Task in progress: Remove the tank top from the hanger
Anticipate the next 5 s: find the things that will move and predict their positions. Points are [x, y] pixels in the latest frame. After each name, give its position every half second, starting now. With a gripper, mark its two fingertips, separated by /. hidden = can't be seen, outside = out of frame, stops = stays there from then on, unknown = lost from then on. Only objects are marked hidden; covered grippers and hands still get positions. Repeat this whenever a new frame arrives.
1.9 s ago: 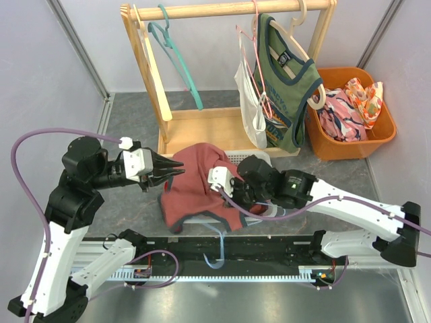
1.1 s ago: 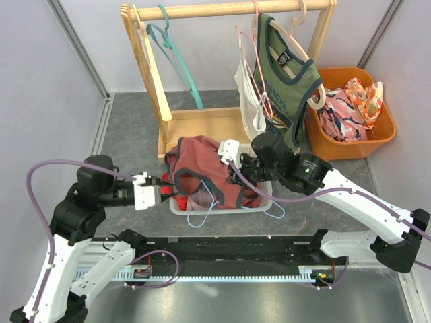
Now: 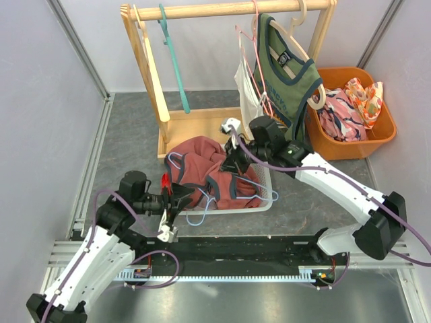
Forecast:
light blue wire hanger: [215, 190] [218, 186] [221, 184] [217, 173] [217, 172] [214, 153] [211, 143] [211, 142] [210, 142] [210, 144] [211, 147]
robot's left gripper: [195, 191]/[193, 200] [201, 182]/[199, 190] [204, 182]/[204, 182] [201, 169]/[201, 169] [196, 167]/[196, 167] [194, 152]/[194, 152] [193, 142]/[193, 142] stops
robot's right gripper: [220, 169]/[220, 169] [220, 163]/[220, 163] [223, 166]/[223, 166] [227, 152]/[228, 151] [235, 145]/[248, 133] [260, 142]/[275, 129] [243, 169]/[253, 159] [236, 163]/[242, 156] [237, 169]/[244, 161] [236, 170]/[242, 164] [237, 168]/[237, 168]

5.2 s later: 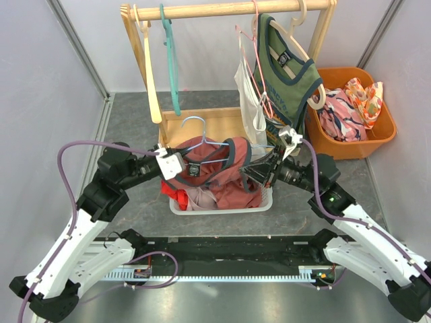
light blue wire hanger: [211, 148] [205, 153] [209, 158] [213, 163] [214, 160] [215, 155] [218, 165] [220, 168] [222, 167] [230, 167] [243, 149]
robot's left gripper: [191, 149]/[191, 149] [183, 155]/[183, 155] [179, 161]/[179, 161] [182, 167]/[182, 167] [183, 159]/[183, 159] [188, 155]/[188, 155] [192, 163]/[192, 163] [193, 165]/[193, 165] [192, 166]/[192, 166] [188, 156]/[191, 172] [188, 157]/[192, 172]
robot's right gripper: [240, 167]/[240, 167] [255, 149]/[255, 149] [281, 152]/[281, 152] [278, 155]/[278, 155] [274, 154]/[294, 146] [282, 135]/[303, 129] [240, 150]/[246, 136] [229, 172]/[231, 152] [223, 175]/[224, 171] [235, 165]/[235, 165] [267, 167]/[267, 167]

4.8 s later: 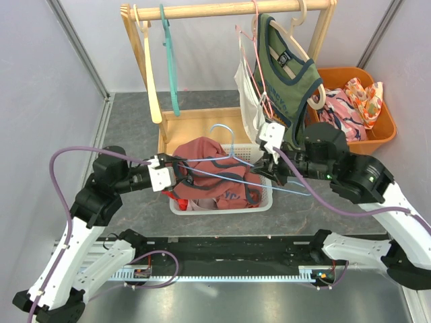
maroon tank top: [213, 174] [212, 175] [213, 175] [215, 174] [221, 175] [222, 177] [221, 176] [220, 177] [218, 177] [216, 179] [214, 180]
light blue wire hanger: [240, 168] [247, 123] [241, 92] [227, 77] [219, 65] [211, 58] stops
robot's left gripper: [188, 160]/[191, 174] [189, 158]/[191, 170] [182, 174]/[182, 200] [190, 186]/[187, 200] [212, 163]/[212, 163] [214, 183]/[214, 188] [201, 180]/[202, 204] [202, 156]/[207, 182] [191, 146]/[200, 175] [162, 116]/[184, 144] [124, 75]/[154, 90]
robot's right gripper: [251, 168]/[251, 168] [282, 137]/[282, 137] [247, 101]/[247, 101] [230, 82]/[230, 82] [230, 68]/[230, 68] [218, 64]/[218, 64] [213, 64]/[213, 64] [203, 76]/[224, 66] [215, 83]/[241, 69] [208, 155]/[224, 133] [190, 172]/[205, 154]

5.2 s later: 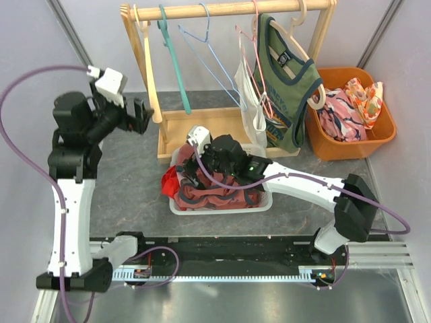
maroon tank top: [214, 181] [216, 181] [217, 180] [217, 180] [216, 180] [219, 181] [222, 182] [221, 178] [221, 174] [228, 175] [238, 177]
white plastic basket: [221, 179] [221, 179] [221, 179] [218, 177] [214, 176] [216, 176] [218, 176] [218, 176] [218, 176] [224, 176] [235, 176]
bright red garment: [174, 183] [173, 183] [173, 183] [172, 182] [170, 181] [171, 181] [173, 181] [173, 181] [173, 181] [185, 180] [202, 179]
robot's left gripper: [127, 98]/[153, 110] [117, 126]/[140, 132] [136, 149]/[148, 150] [146, 148]/[157, 150] stops
robot's right gripper: [184, 172]/[197, 154] [181, 177]/[195, 160] [200, 168]/[200, 168] [216, 179]/[216, 179] [203, 173]/[203, 173] [204, 176]/[213, 170] [198, 165]/[213, 152] [176, 184]/[186, 168] [180, 182]/[181, 181] [213, 166]/[213, 166] [235, 164]/[235, 164]

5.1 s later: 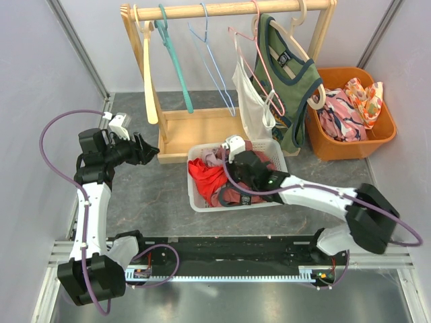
maroon tank top: [241, 177] [228, 177] [222, 177] stops
white camisole: [253, 104] [252, 104] [251, 104] [251, 104] [251, 104] [252, 105] [254, 106] [256, 106] [256, 106] [255, 106] [254, 120]
pink wire hanger: [257, 61] [257, 61] [255, 62] [255, 62] [255, 62] [256, 61] [259, 60] [260, 58] [259, 56] [263, 58] [267, 76]
white plastic basket: [238, 176] [227, 178] [218, 178] stops
bright red garment: [207, 179] [192, 183] [182, 183] stops
robot's right gripper: [228, 167]/[228, 167] [205, 181]/[205, 181] [196, 176]/[196, 176] [197, 164]/[218, 153] [194, 130]/[220, 116] [244, 43]/[274, 40] [252, 57]/[270, 55] [252, 64]/[262, 63] [249, 49]/[259, 46] [239, 51]/[248, 46] [274, 51]/[284, 40]

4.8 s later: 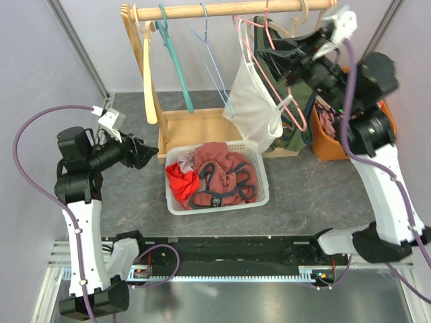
white camisole: [253, 106] [256, 140] [251, 169] [230, 176] [222, 186] stops
pink wire hanger: [269, 62] [264, 95] [254, 131] [230, 158] [216, 218] [217, 236] [218, 237] [218, 237] [217, 236] [214, 233] [210, 229]
robot's left gripper: [143, 141]/[158, 148] [147, 140]/[160, 151] [154, 141]/[166, 168] [154, 125]/[163, 160] [157, 127]/[164, 159] [164, 141]/[169, 160] [163, 140]/[169, 160] stops
robot's right gripper: [259, 49]/[269, 41] [276, 80]/[284, 68] [256, 140]/[254, 126] [238, 150]/[231, 140] [214, 140]/[214, 140] [196, 179]/[199, 168] [225, 207]/[226, 198] [213, 239]/[212, 228] [197, 241]/[198, 232] [195, 238]/[195, 238] [186, 228]/[186, 228]

